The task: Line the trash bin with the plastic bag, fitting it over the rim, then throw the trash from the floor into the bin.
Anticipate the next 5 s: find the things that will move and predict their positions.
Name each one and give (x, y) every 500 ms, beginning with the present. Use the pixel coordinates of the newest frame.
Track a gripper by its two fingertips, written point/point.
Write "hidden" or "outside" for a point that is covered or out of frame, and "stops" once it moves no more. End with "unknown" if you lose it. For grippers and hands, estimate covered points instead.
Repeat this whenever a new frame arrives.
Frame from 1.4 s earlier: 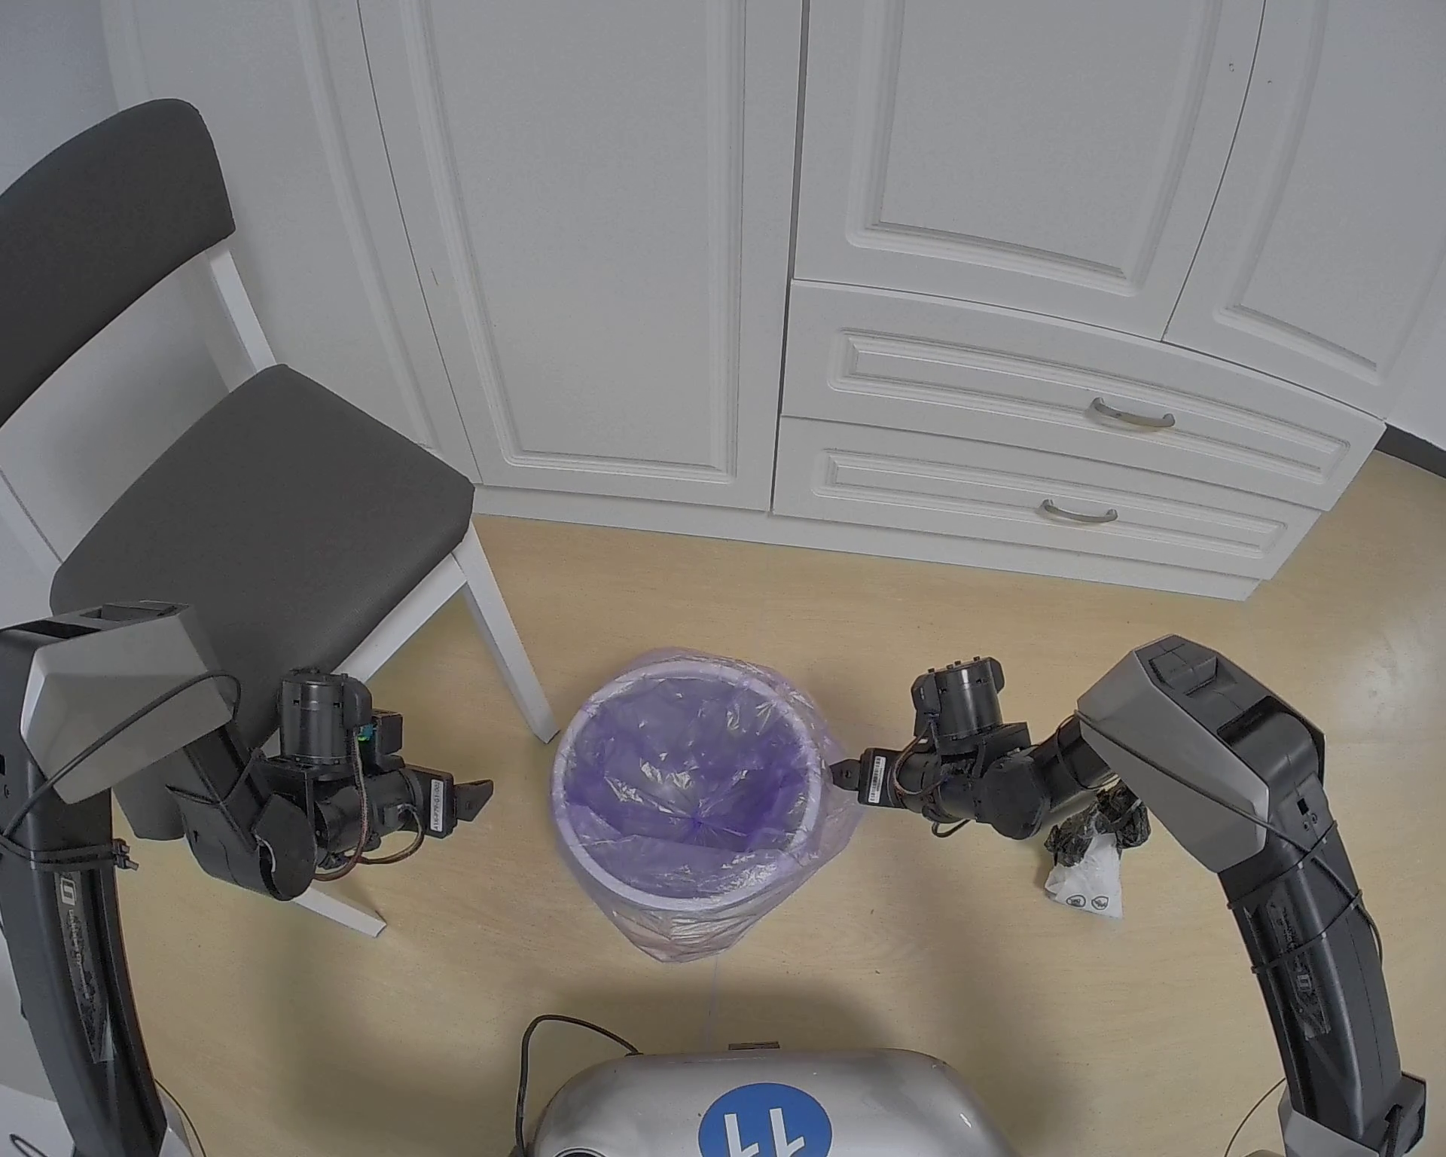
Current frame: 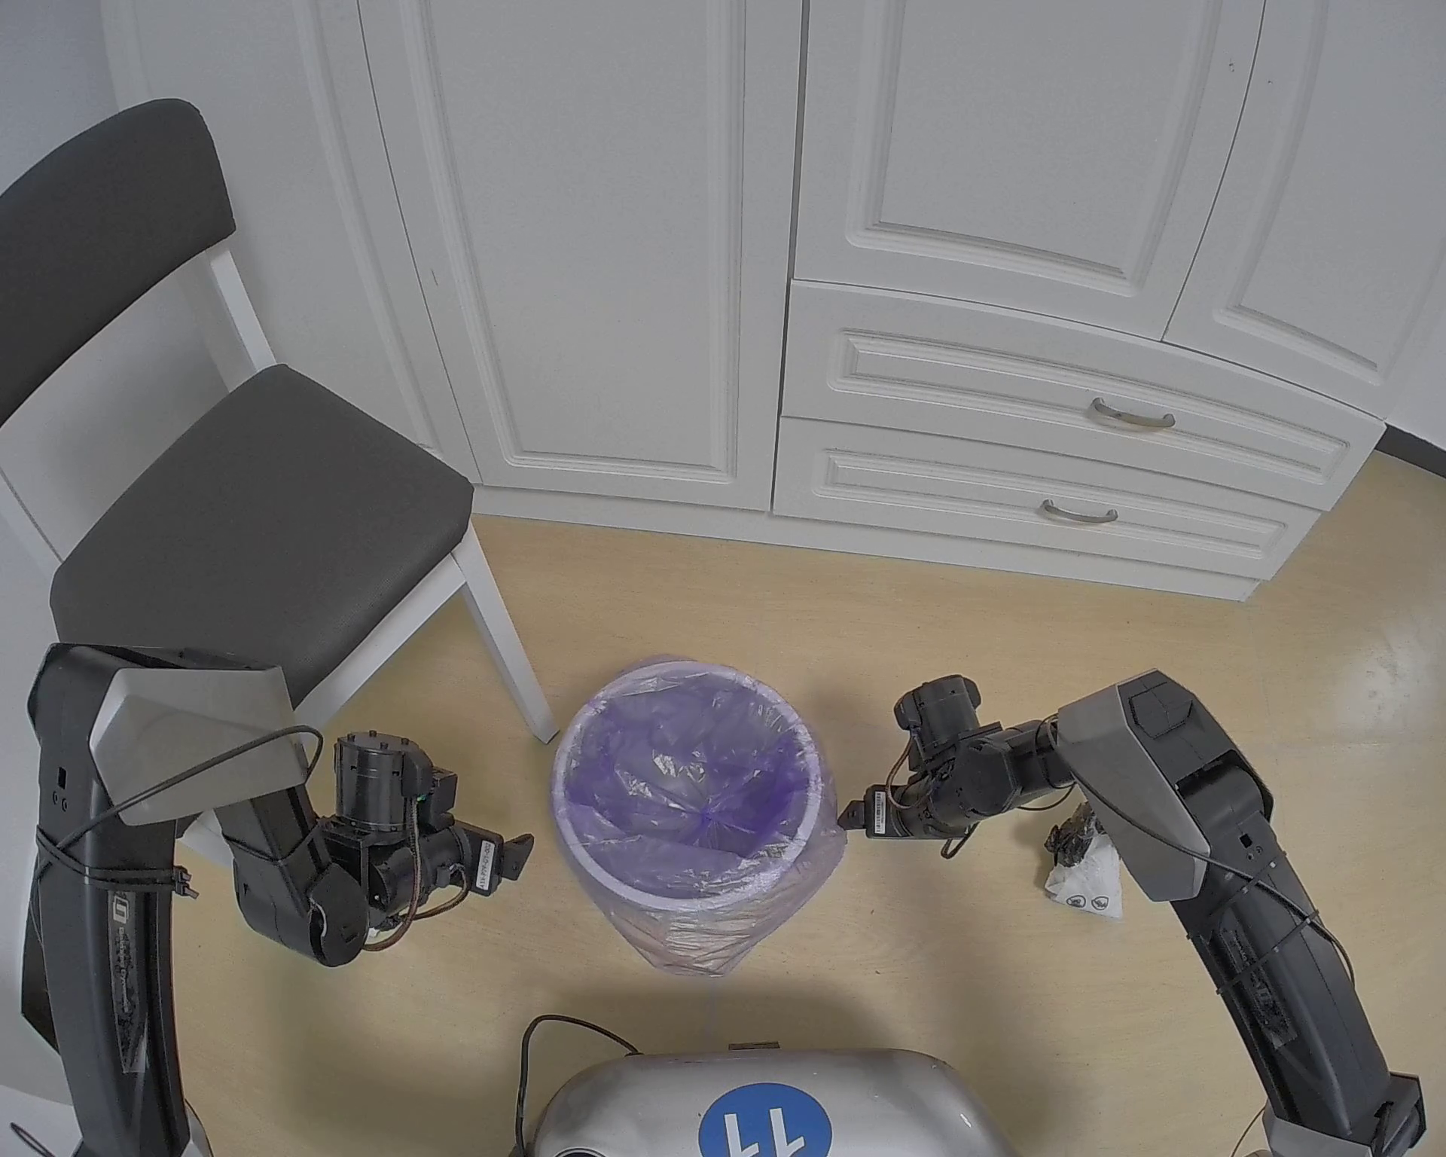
robot's left gripper: (431, 805)/(525, 837) (422, 799)/(520, 833) (433, 831)/(535, 874) (458, 814)/(566, 865) (428, 809)/(551, 872) (431, 810)/(556, 861) (358, 733)/(490, 740) (358, 740)/(490, 760) (486, 729)/(603, 786) (580, 719)/(679, 773) (609, 745)/(702, 799)
robot's right gripper: (847, 826)/(926, 828) (863, 810)/(944, 817) (886, 774)/(968, 781) (962, 716)/(1050, 693) (1004, 665)/(1104, 639) (1041, 719)/(1142, 700) (1107, 705)/(1215, 693) (1230, 699)/(1330, 664) (1214, 717)/(1317, 681) (1215, 725)/(1318, 687) (1214, 732)/(1315, 692)

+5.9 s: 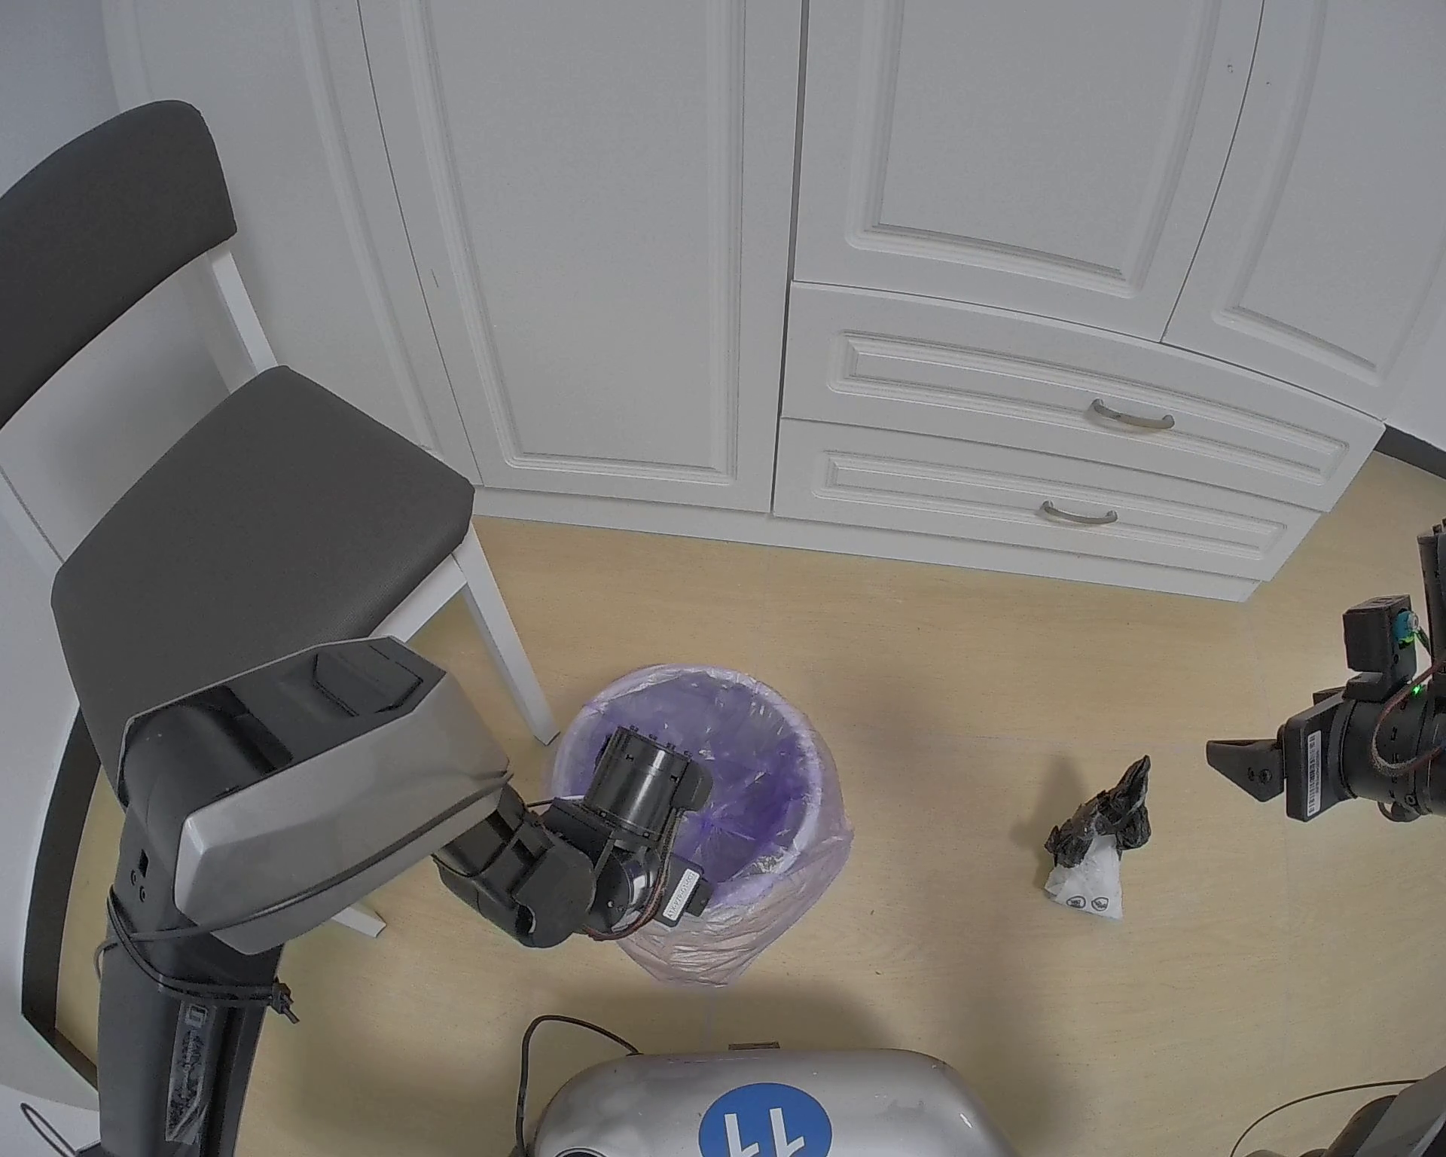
robot's left gripper: (595, 828)/(694, 878) (608, 834)/(708, 885) (634, 764)/(732, 805) (632, 712)/(729, 738) (646, 712)/(743, 734) (624, 738)/(723, 764) (602, 763)/(712, 798) (545, 817)/(658, 854) (516, 850)/(629, 890) (496, 872)/(607, 918) (466, 854)/(586, 899)
robot's right gripper: (1216, 749)/(1317, 702) (1216, 749)/(1317, 703) (1211, 737)/(1312, 691) (1207, 737)/(1309, 691) (1205, 735)/(1307, 689) (1207, 734)/(1308, 684) (1214, 717)/(1315, 666) (1221, 712)/(1322, 662) (1222, 714)/(1323, 663) (1225, 712)/(1327, 660) (1219, 722)/(1320, 668)

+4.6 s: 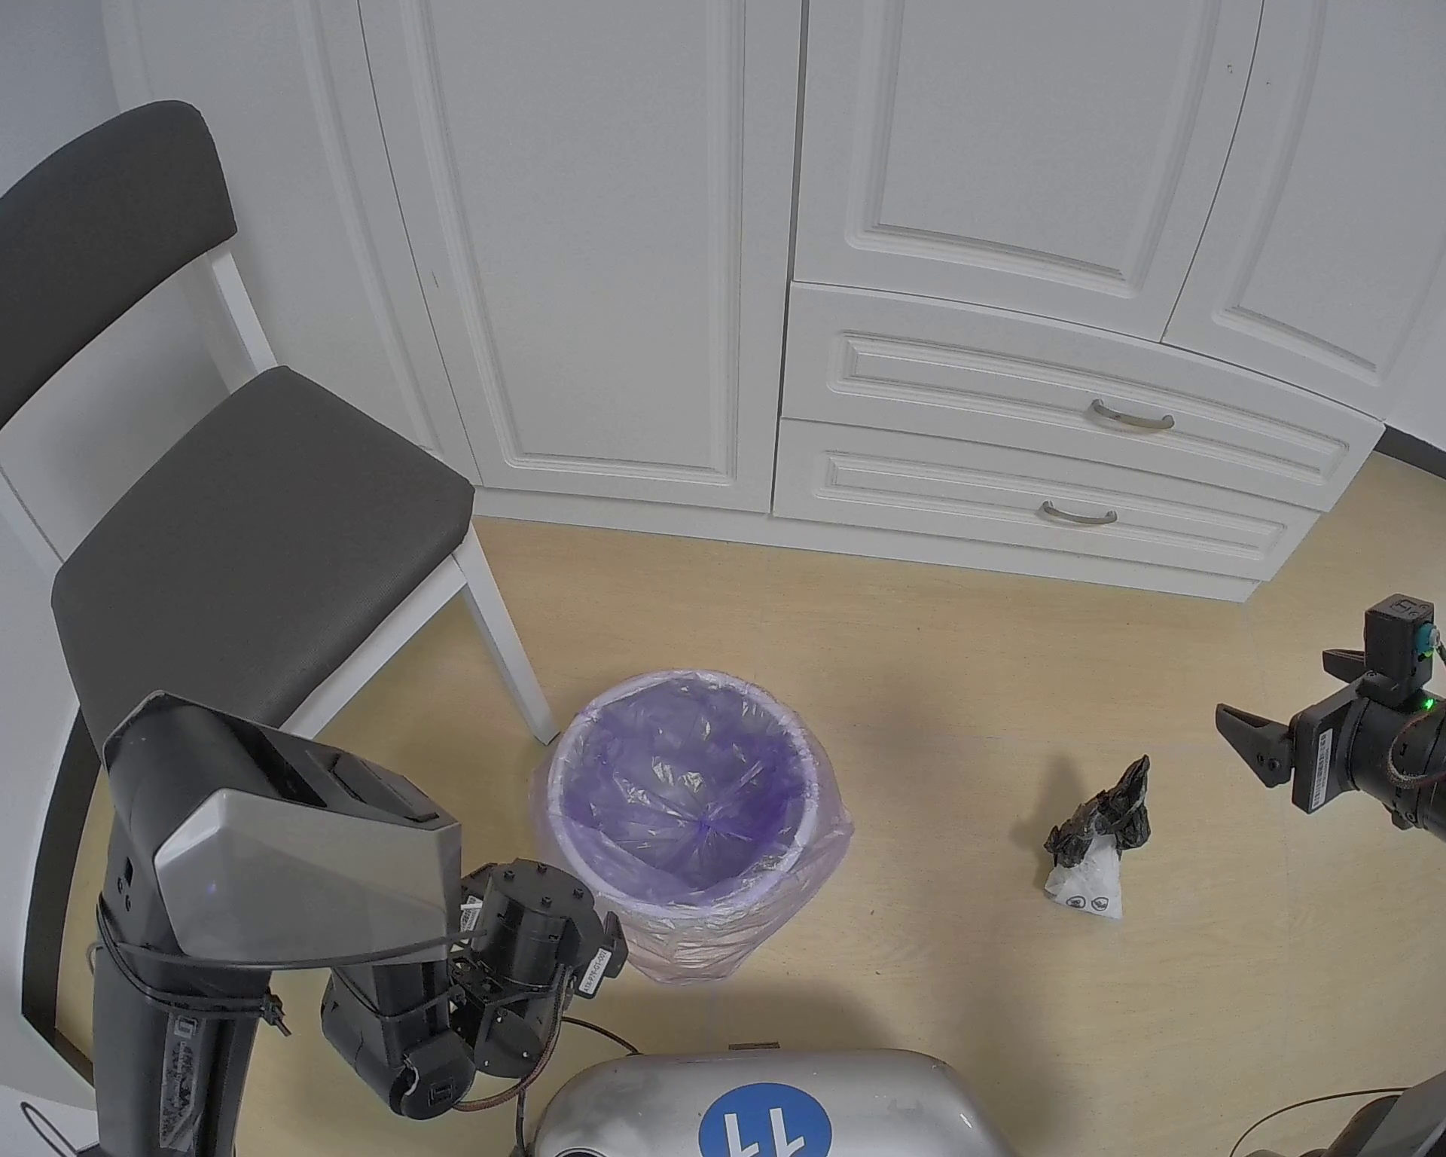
crumpled black and white trash: (1098, 845) (1098, 845) (1098, 845) (1098, 845) (1098, 845) (1096, 846) (1088, 849) (1103, 838) (1123, 818) (1119, 780) (1001, 769)
robot's left gripper: (495, 869)/(606, 914) (461, 852)/(583, 900) (364, 784)/(487, 824) (308, 748)/(426, 778) (293, 735)/(411, 765) (291, 734)/(410, 765) (293, 735)/(411, 766) (288, 731)/(408, 763) (285, 723)/(407, 760) (277, 716)/(401, 756) (264, 701)/(390, 744)
robot's right gripper: (1225, 712)/(1327, 660) (1215, 730)/(1315, 675) (1183, 775)/(1270, 737) (1121, 812)/(1198, 807) (1095, 770)/(1160, 798) (1084, 780)/(1147, 817) (1098, 792)/(1133, 812) (1119, 804)/(1123, 806) (1156, 778)/(1160, 778) (1189, 768)/(1194, 764) (1167, 847)/(1172, 839)

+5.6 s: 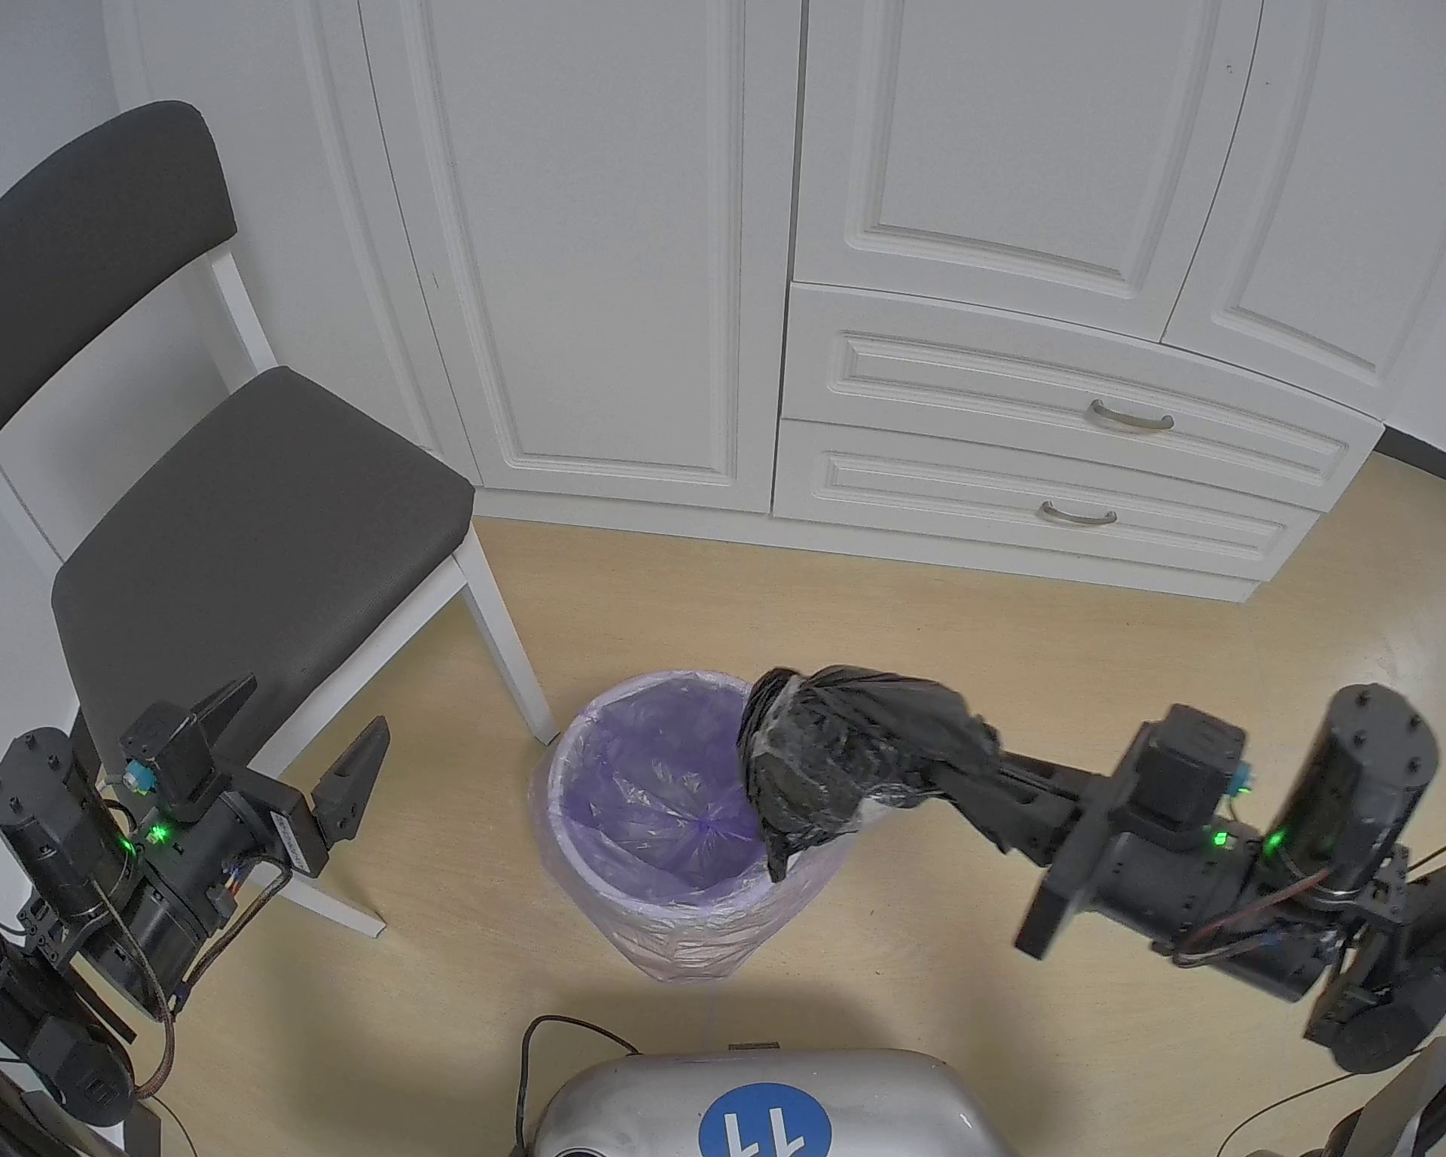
crumpled black and white trash: (859, 757) (718, 755) (662, 781) (676, 803) (681, 815) (674, 828) stops
robot's left gripper: (251, 682)/(378, 723) (245, 664)/(371, 702) (245, 662)/(371, 698) (252, 669)/(377, 707) (255, 672)/(380, 709) (254, 673)/(379, 710) (255, 676)/(380, 715) (261, 684)/(386, 724) (189, 590)/(313, 605) (149, 560)/(263, 559) (27, 522)/(129, 500)
robot's right gripper: (940, 763)/(947, 757) (728, 732)/(734, 732) (698, 773)/(704, 773) (713, 798)/(718, 798) (717, 819)/(722, 820) (672, 825)/(765, 828) (691, 818)/(794, 802) (961, 747)/(1063, 694) (1184, 649)/(1280, 625) (1227, 623)/(1314, 627) (1375, 484)/(1444, 529)

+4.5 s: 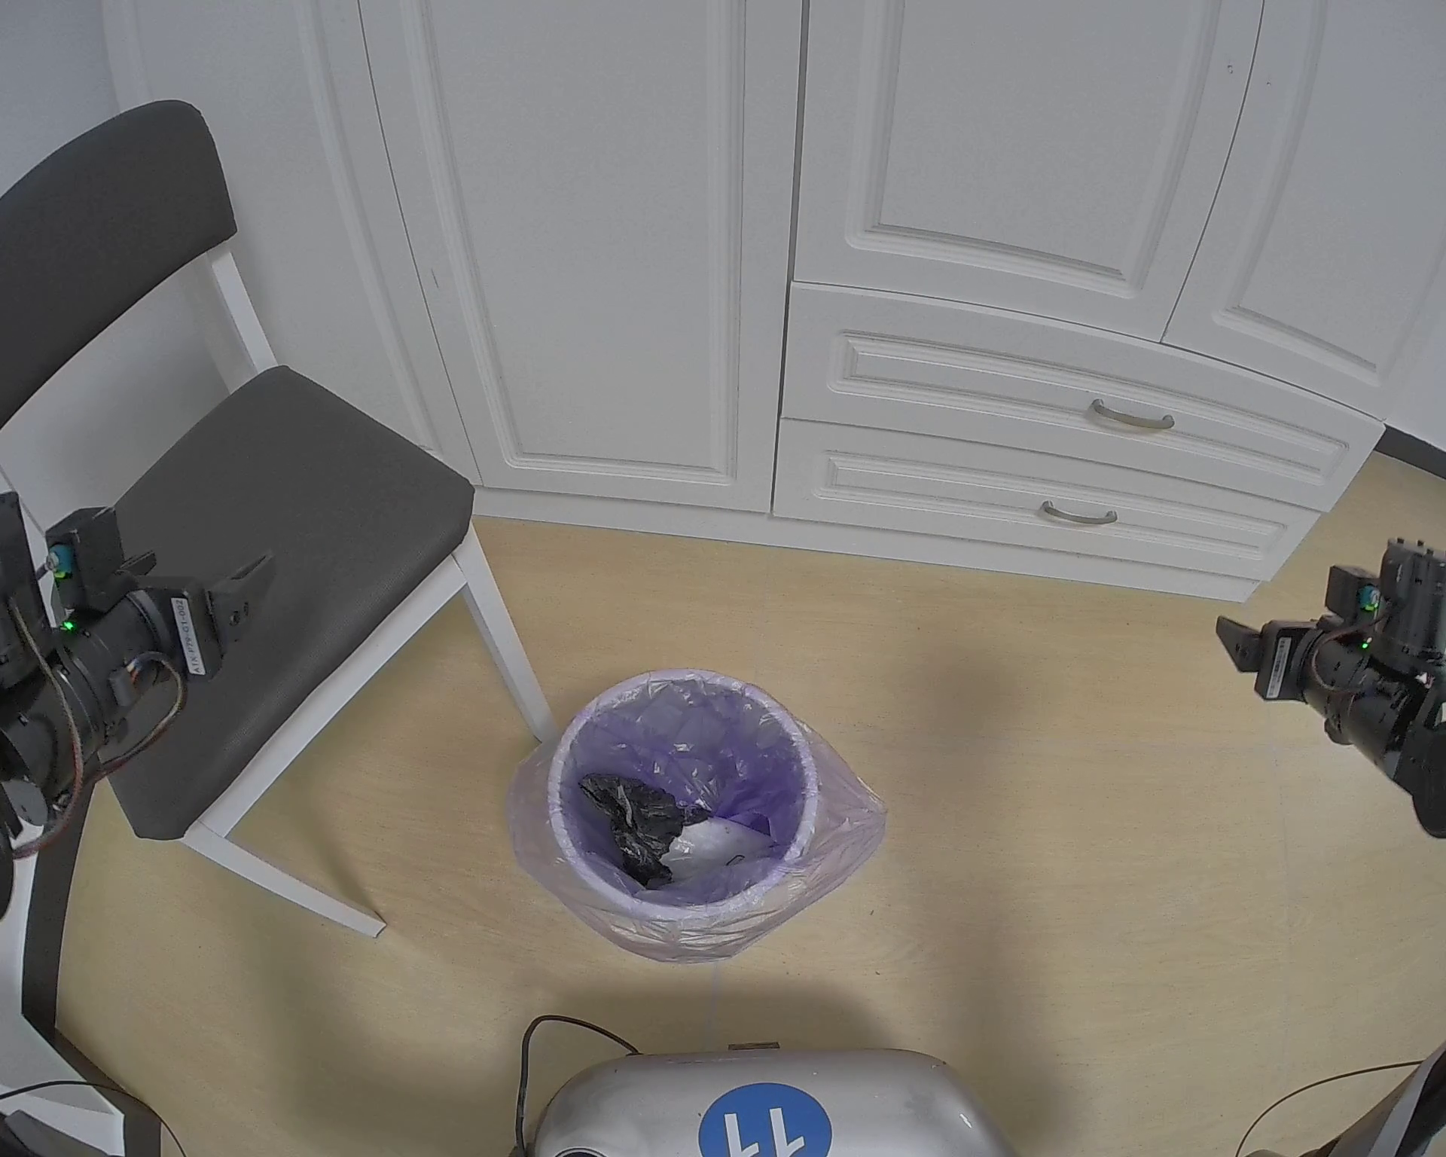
robot's left gripper: (149, 560)/(263, 559) (27, 522)/(129, 500) outside outside outside outside (33, 954)/(131, 992) (55, 967)/(155, 1012) stops
robot's right gripper: (1227, 623)/(1314, 627) (1375, 484)/(1444, 529) outside outside outside outside outside outside (1392, 941)/outside (1342, 990)/(1423, 930) (1344, 987)/(1422, 932)

